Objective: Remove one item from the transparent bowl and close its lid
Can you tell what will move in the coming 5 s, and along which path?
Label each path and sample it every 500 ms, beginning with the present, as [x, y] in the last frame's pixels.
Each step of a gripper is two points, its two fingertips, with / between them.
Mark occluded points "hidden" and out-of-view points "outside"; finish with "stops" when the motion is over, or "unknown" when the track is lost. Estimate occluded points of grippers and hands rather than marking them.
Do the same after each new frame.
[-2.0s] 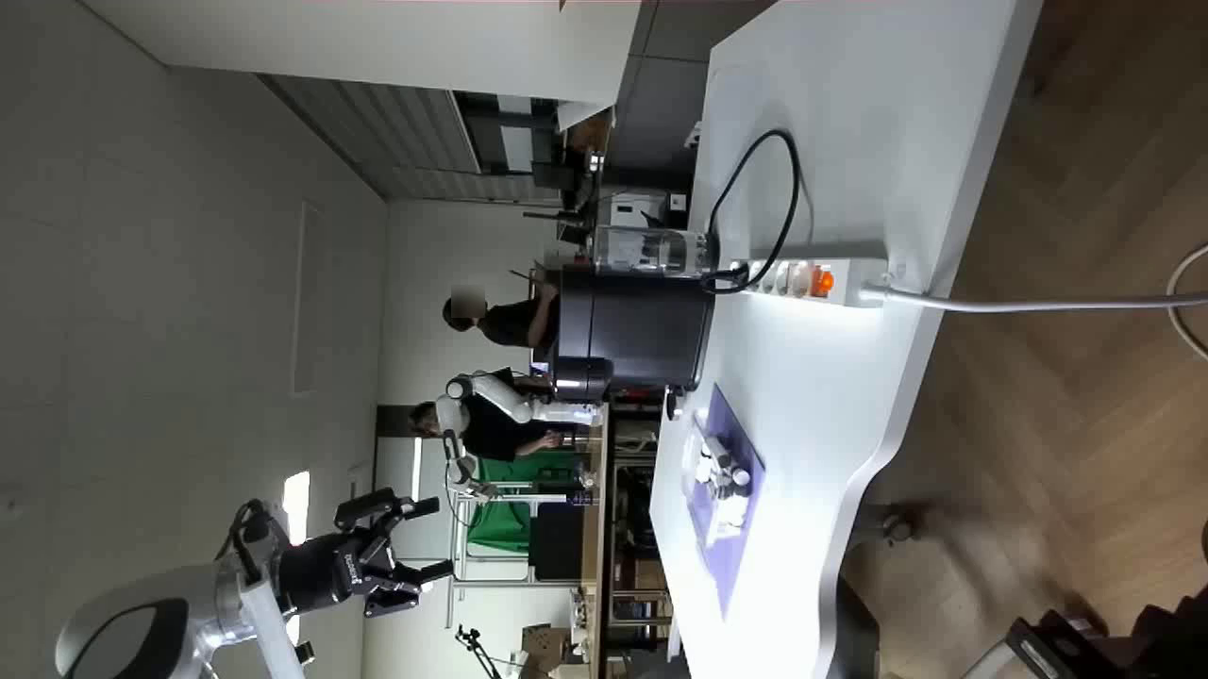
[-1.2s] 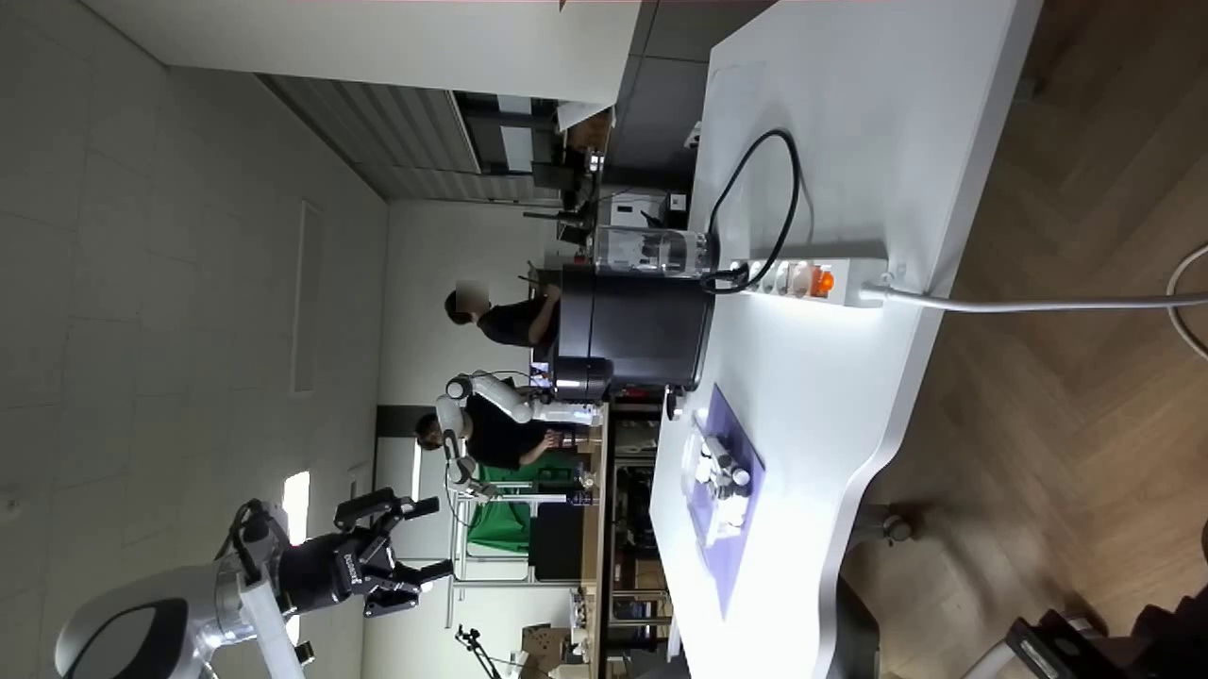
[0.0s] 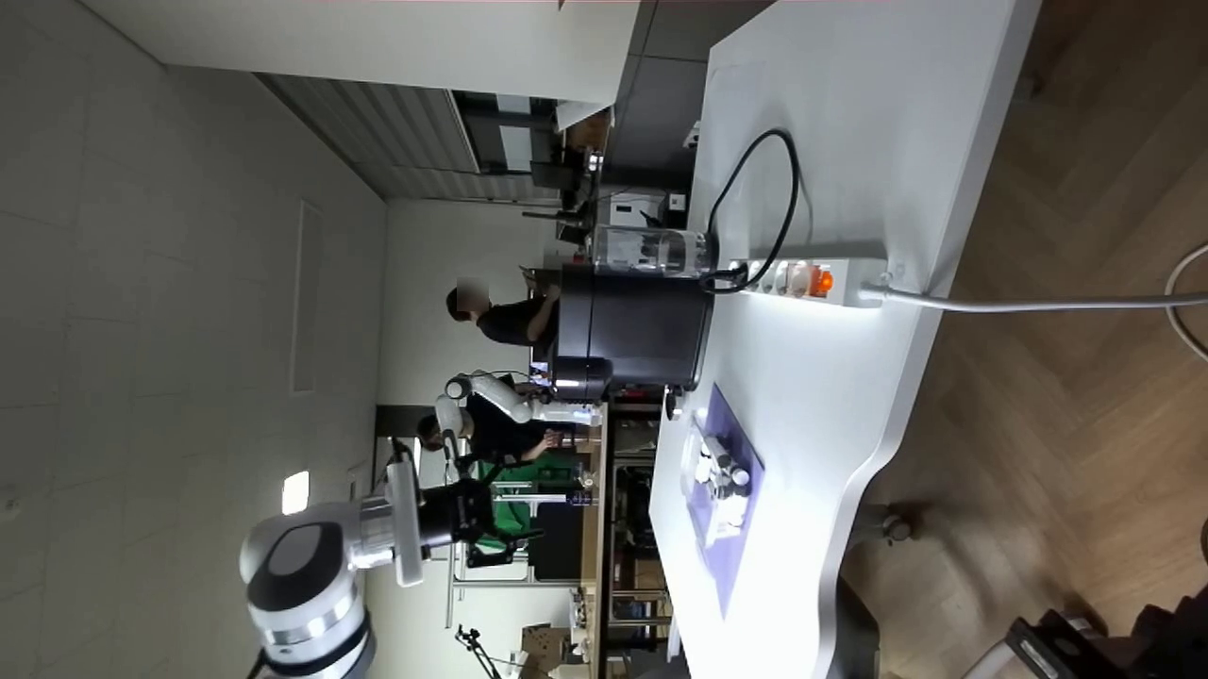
gripper: [531, 463]/[541, 526] [566, 451]/[574, 511] [561, 451]/[570, 511] [574, 450]/[590, 496] [634, 447]/[650, 485] [663, 449]/[675, 487] [682, 451]/[687, 492] [698, 454]/[702, 496] [706, 459]/[710, 490] [689, 462]/[690, 470] [628, 411]/[628, 414]

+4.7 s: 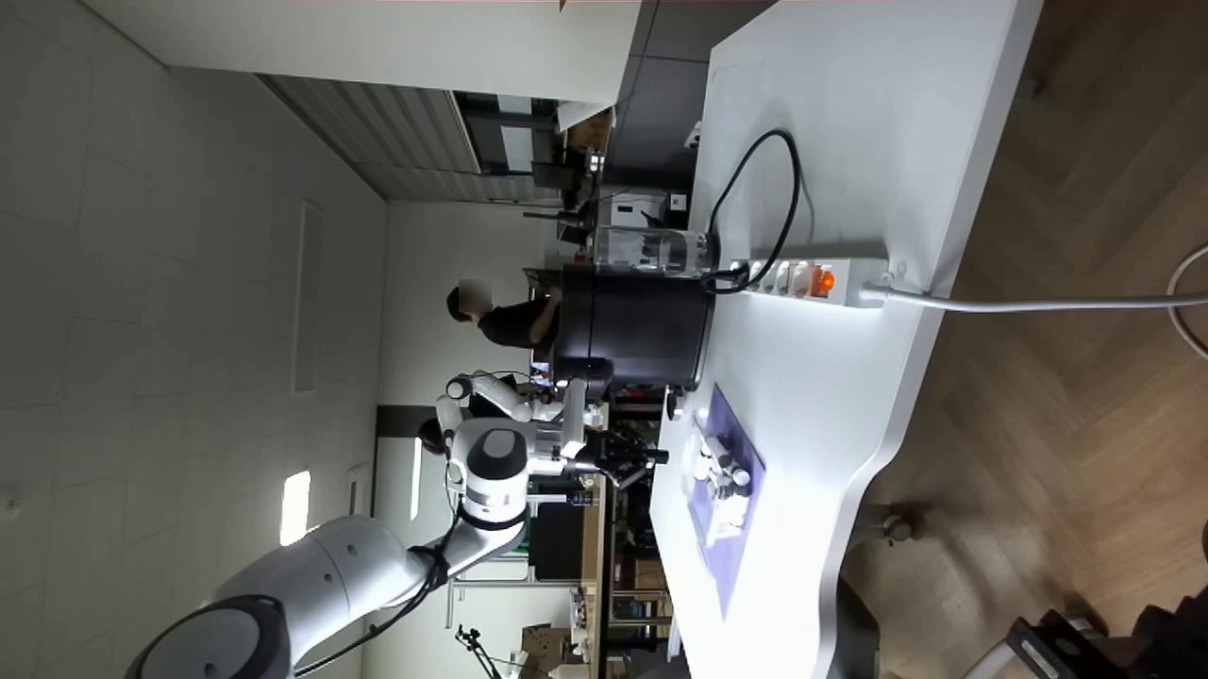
gripper: [665, 454]/[665, 455] [631, 403]/[632, 415] [661, 441]/[660, 476] [691, 463]/[691, 508] [696, 454]/[703, 495] [697, 450]/[707, 490] [700, 451]/[709, 479] [693, 471]/[702, 512] [691, 480]/[697, 508] [683, 466]/[695, 499] [692, 461]/[704, 502]

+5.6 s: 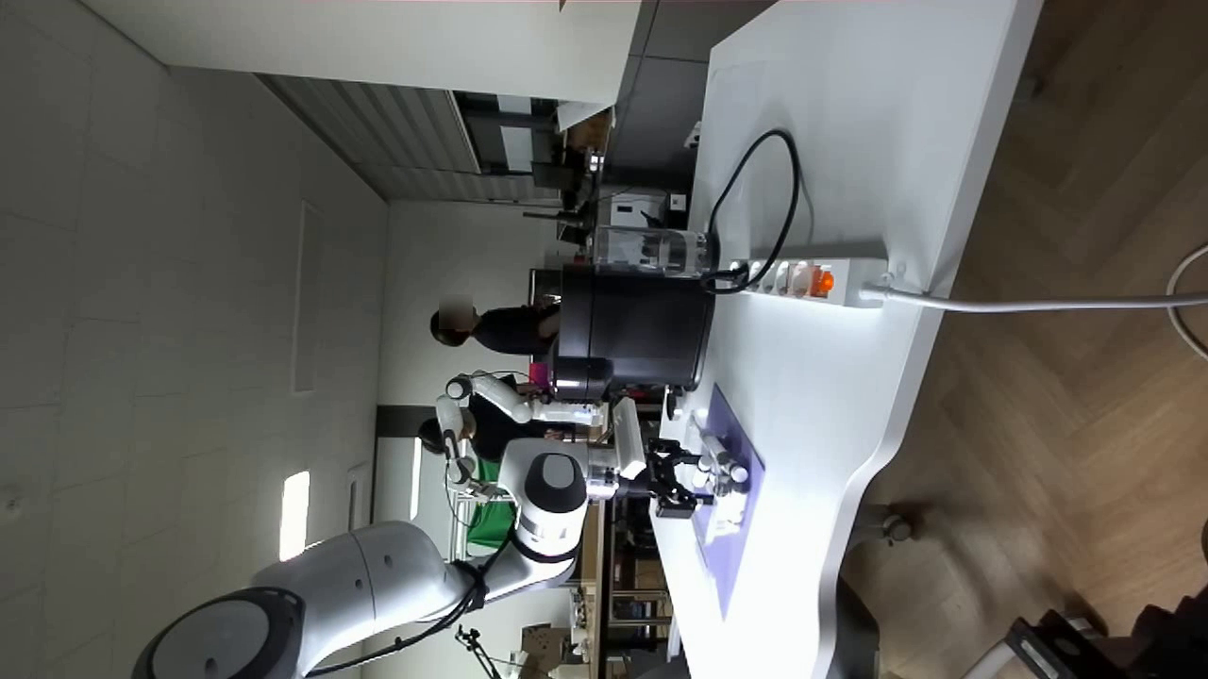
small white item: [704, 473] [683, 458] [662, 443] [643, 428] [669, 425] [694, 422] stops
gripper: [702, 460]/[713, 497] [706, 466]/[711, 481] [682, 448]/[686, 461] [644, 415]/[648, 425] [684, 415]/[688, 423] [683, 414]/[693, 429] [634, 432]/[650, 452] [635, 504]/[644, 525] [638, 516]/[643, 544] [671, 544]/[684, 566] [690, 571]/[717, 581]

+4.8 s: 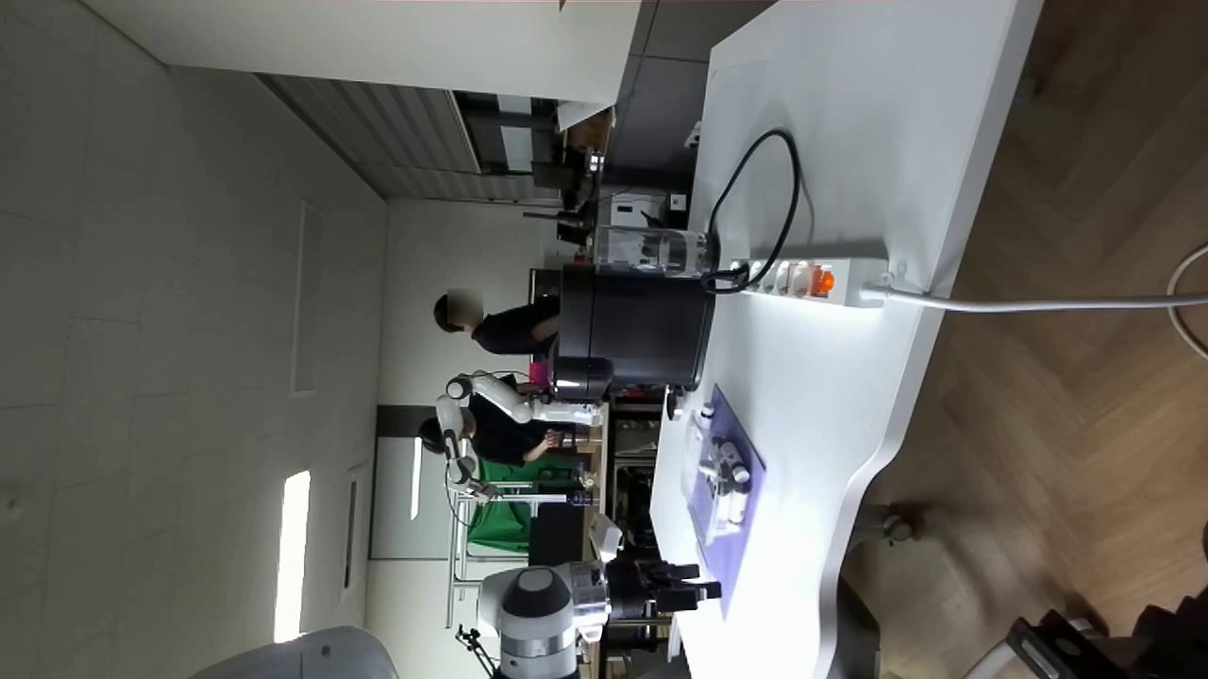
transparent lid: [713, 538] [713, 538] [713, 538] [706, 535] [703, 535] [704, 537] [699, 536] [691, 532] [672, 525] [651, 514] [645, 504]
gripper: [696, 569]/[716, 585] [678, 569]/[711, 572] [688, 589]/[724, 592] [664, 582]/[697, 578] [665, 573]/[697, 568] [673, 574]/[708, 580] [664, 563]/[700, 574] [649, 558]/[687, 566] [644, 556]/[685, 559] [596, 542]/[637, 542] [560, 531]/[603, 529]

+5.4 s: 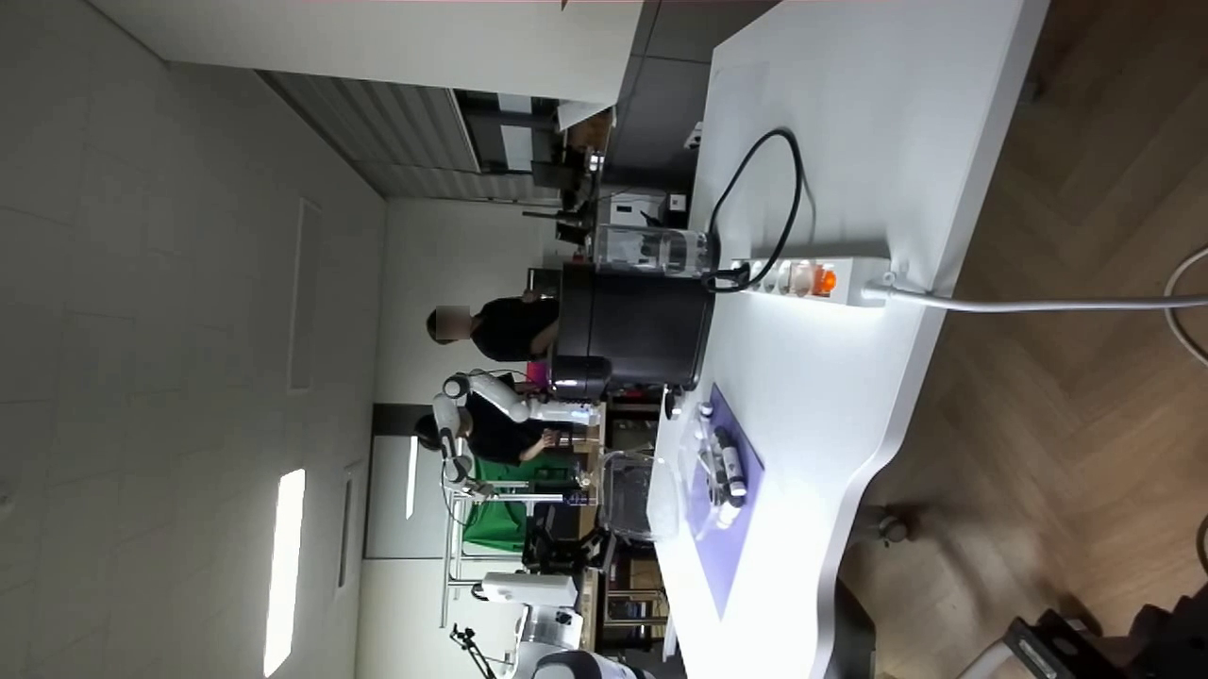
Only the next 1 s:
transparent lid: [640, 496] [659, 480] [676, 466]

